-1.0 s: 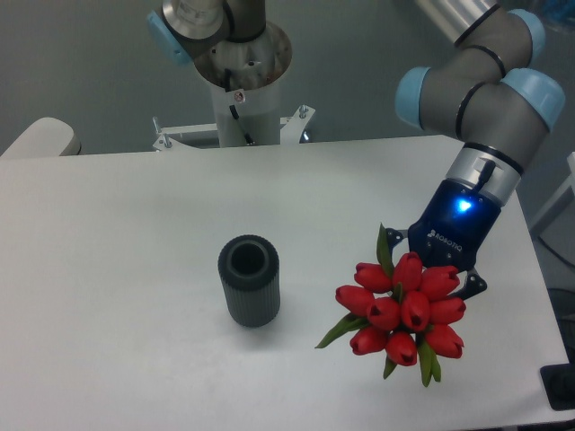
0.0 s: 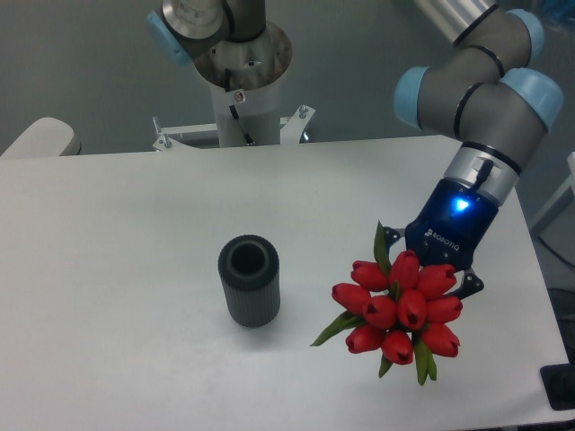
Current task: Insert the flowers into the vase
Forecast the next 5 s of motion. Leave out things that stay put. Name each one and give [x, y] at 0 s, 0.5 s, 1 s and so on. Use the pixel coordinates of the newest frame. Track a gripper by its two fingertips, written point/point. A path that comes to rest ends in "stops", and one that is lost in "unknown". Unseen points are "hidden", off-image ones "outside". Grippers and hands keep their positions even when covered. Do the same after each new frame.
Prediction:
red tulip bouquet: [397, 306] [378, 286] [347, 247] [316, 211] [290, 191] [269, 191] [258, 193] [250, 197] [245, 202] [248, 211] [250, 221]
gripper: [403, 327]/[385, 316] [374, 326]/[356, 313] [338, 274]/[321, 258] [297, 246]/[281, 230] [281, 239]/[266, 222] [262, 238]/[247, 221] [245, 237]/[232, 221] [244, 235]/[231, 219] [239, 242]/[227, 227] [243, 247]/[231, 232] [245, 254]/[233, 240]

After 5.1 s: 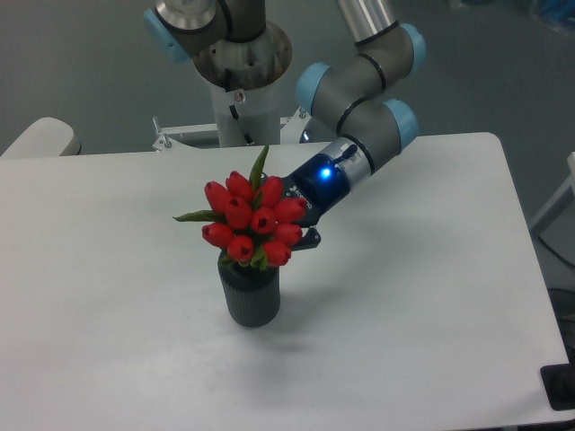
red tulip bouquet: [251, 223] [254, 226] [254, 232] [252, 239] [252, 244] [246, 249] stops
gripper: [246, 256]/[234, 242] [254, 261]/[236, 241] [257, 263]/[236, 240] [264, 271]/[236, 239] [268, 277]/[237, 243] [278, 280]/[239, 238] [297, 277]/[256, 237] [354, 266]/[306, 233] [402, 261]/[348, 232] [477, 261]/[416, 239] [517, 253]/[455, 231]

